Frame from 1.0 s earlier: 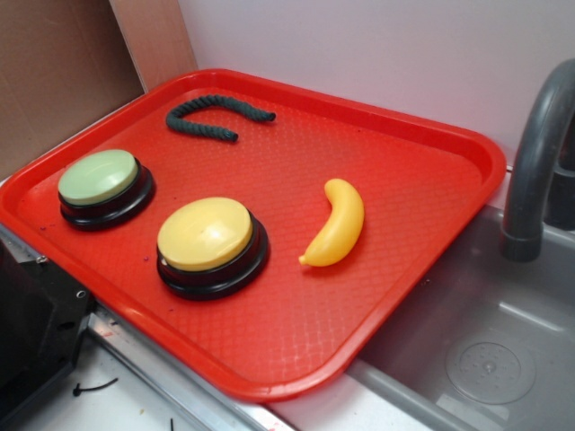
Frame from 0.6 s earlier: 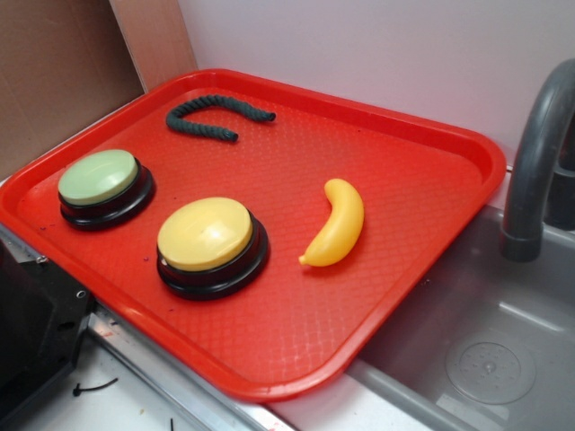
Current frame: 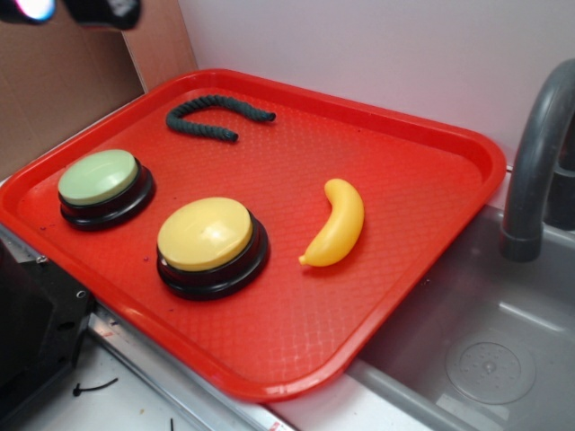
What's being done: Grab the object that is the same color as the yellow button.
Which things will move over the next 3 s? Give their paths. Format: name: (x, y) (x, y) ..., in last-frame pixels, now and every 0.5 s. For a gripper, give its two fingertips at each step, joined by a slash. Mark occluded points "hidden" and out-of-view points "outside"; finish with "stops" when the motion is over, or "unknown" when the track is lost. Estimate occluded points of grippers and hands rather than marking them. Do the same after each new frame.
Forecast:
yellow toy banana: (341, 224) (341, 224) (341, 224) (342, 224) (344, 224) (277, 126) (210, 28)
robot's right gripper: (51, 36)/(120, 42) (186, 100)/(265, 101) (281, 192)/(360, 197) (319, 231)/(395, 243) (328, 240)/(381, 247) (286, 170)/(333, 179) (214, 52)/(257, 54)

